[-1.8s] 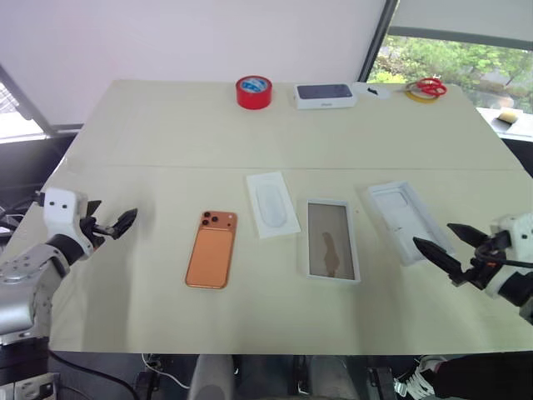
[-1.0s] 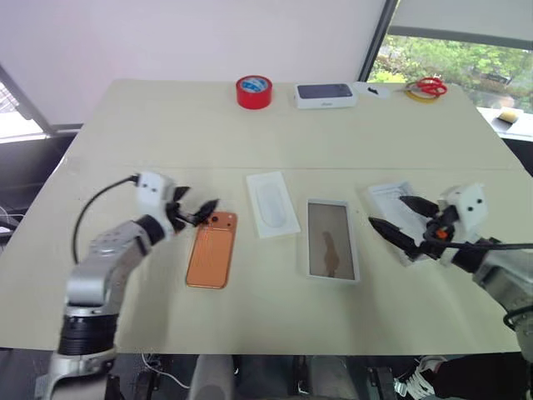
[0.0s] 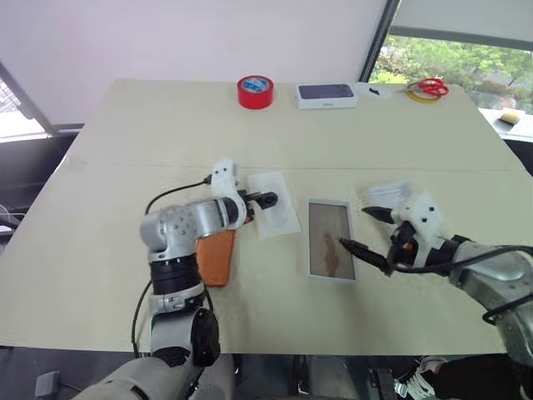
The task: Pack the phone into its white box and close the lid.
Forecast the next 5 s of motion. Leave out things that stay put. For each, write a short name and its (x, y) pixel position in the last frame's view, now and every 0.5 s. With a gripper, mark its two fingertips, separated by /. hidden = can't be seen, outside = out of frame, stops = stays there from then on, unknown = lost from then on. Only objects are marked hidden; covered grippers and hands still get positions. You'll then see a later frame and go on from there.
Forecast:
white insert tray: (272, 204) (279, 202) (266, 192) (268, 190) (271, 188) (278, 194) (287, 206) stops
white box base: (331, 240) (331, 240) (331, 240) (316, 230) (302, 220) (293, 214) (291, 214) stops
left gripper: (277, 198)/(262, 200) (272, 207)/(267, 206) (252, 192)/(249, 194) (254, 189)/(251, 192) (256, 186)/(253, 190) (263, 190)/(260, 195) (273, 193)/(268, 199) (263, 195)/(247, 190) (243, 219)/(219, 197) (239, 225)/(217, 202) (216, 222)/(190, 207)
right gripper: (339, 239)/(361, 209) (323, 246)/(343, 212) (326, 296)/(335, 255) (317, 275)/(326, 237) (309, 254)/(317, 220) (312, 236)/(321, 204) (322, 223)/(333, 199) (310, 207)/(316, 197) (289, 194)/(291, 191) (284, 211)/(286, 209) (266, 217)/(267, 214)

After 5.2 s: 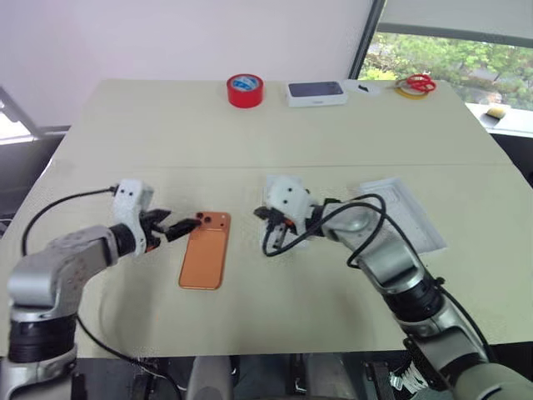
orange phone: (205, 250) (208, 249) (214, 247) (217, 248) (215, 249) (222, 240) (249, 221) (278, 212) (298, 209) (295, 212) (294, 212)
left gripper: (202, 221)/(172, 212) (203, 238)/(194, 245) (227, 244)/(214, 251) (237, 248)/(223, 254) (217, 241)/(212, 246) (218, 227)/(213, 233) (245, 210)/(240, 215) (275, 200)/(270, 205) (297, 193)/(288, 199) (282, 183)/(277, 189) (263, 209)/(261, 212)
right gripper: (254, 213)/(255, 210) (236, 243)/(238, 239) (235, 246)/(236, 242) (234, 247)/(236, 243) (234, 246)/(236, 242) (246, 219)/(247, 217) (286, 214)/(288, 211) (329, 215)/(330, 211) (355, 214)/(356, 211) (345, 216)/(346, 212) (330, 214)/(331, 211)

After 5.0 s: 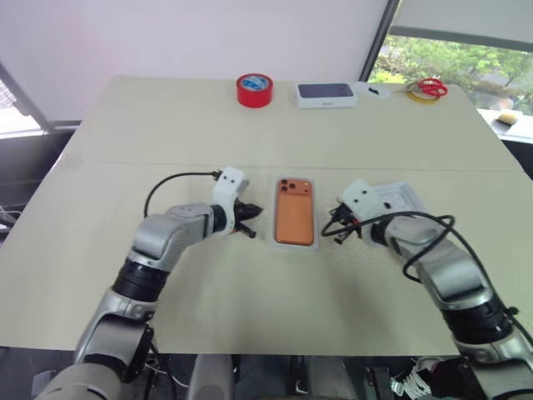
white insert tray: (295, 212) (303, 217) (351, 243) (354, 246) (357, 249) (356, 248) (353, 247) stops
white box base: (295, 214) (303, 218) (351, 246) (354, 248) (357, 251) (356, 250) (353, 248) stops
orange phone: (294, 212) (302, 217) (351, 244) (354, 247) (357, 250) (356, 249) (353, 248) stops
white box lid with phone picture: (411, 223) (411, 223) (414, 224) (414, 225) (417, 226) (418, 225) (405, 168) (318, 197) (307, 224) (329, 232) (335, 236)
left gripper: (263, 209)/(261, 212) (280, 218)/(277, 221) (326, 246)/(323, 248) (303, 237)/(301, 239) (294, 236)/(292, 239) (300, 246)/(298, 248) (282, 225)/(281, 227) (276, 214)/(274, 216) (286, 216)/(285, 219) (316, 223)/(313, 225) (313, 216)/(310, 219)
right gripper: (330, 214)/(331, 211) (325, 223)/(326, 220) (373, 252)/(375, 248) (393, 241)/(402, 236) (398, 233)/(420, 221) (390, 227)/(399, 224) (385, 164)/(389, 166) (304, 187)/(308, 191) (291, 209)/(295, 213) (342, 210)/(346, 215) (373, 220)/(376, 218)

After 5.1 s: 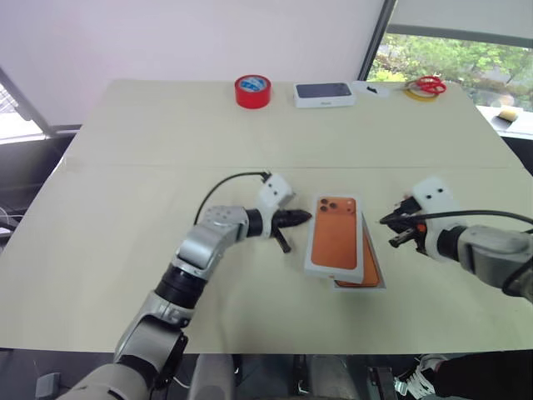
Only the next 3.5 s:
white box lid with phone picture: (336, 237) (344, 238) (358, 245) (358, 246) (358, 247) (356, 248) stops
left gripper: (312, 215)/(310, 217) (316, 229)/(313, 232) (326, 237)/(323, 239) (326, 237)/(324, 239) (326, 237)/(324, 239) (329, 235)/(326, 237) (334, 224)/(331, 227) (273, 183)/(271, 187)
right gripper: (380, 222)/(382, 219) (364, 230)/(366, 227) (375, 243)/(376, 240) (376, 245)/(378, 241) (379, 247)/(380, 243) (383, 253)/(384, 250) (374, 261)/(376, 258) (386, 219)/(388, 217)

